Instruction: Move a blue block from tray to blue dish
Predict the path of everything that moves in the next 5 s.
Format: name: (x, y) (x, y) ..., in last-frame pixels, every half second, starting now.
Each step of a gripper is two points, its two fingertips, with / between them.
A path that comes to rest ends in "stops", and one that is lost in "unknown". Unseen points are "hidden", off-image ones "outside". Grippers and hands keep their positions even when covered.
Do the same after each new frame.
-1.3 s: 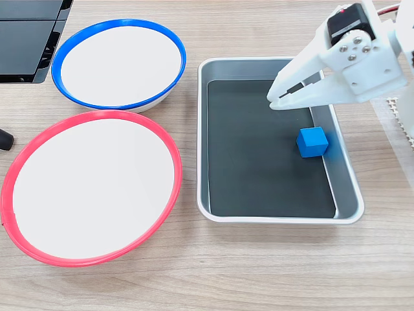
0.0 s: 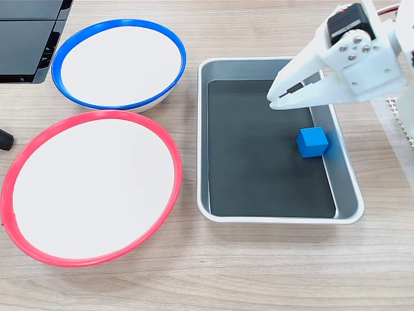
blue block: (312, 142) (312, 142) (312, 142) (312, 142) (312, 142) (258, 105) (190, 59) (131, 30) (117, 66) (113, 84) (114, 84)
white robot gripper: (268, 99)/(271, 107) (295, 105)/(296, 100) (323, 111)/(320, 92) (326, 130)/(320, 105) (323, 153)/(313, 122) (260, 119)/(258, 95) (182, 71)/(191, 57) (116, 40)/(135, 31) (86, 52)/(125, 43) (56, 40)/(120, 38) outside

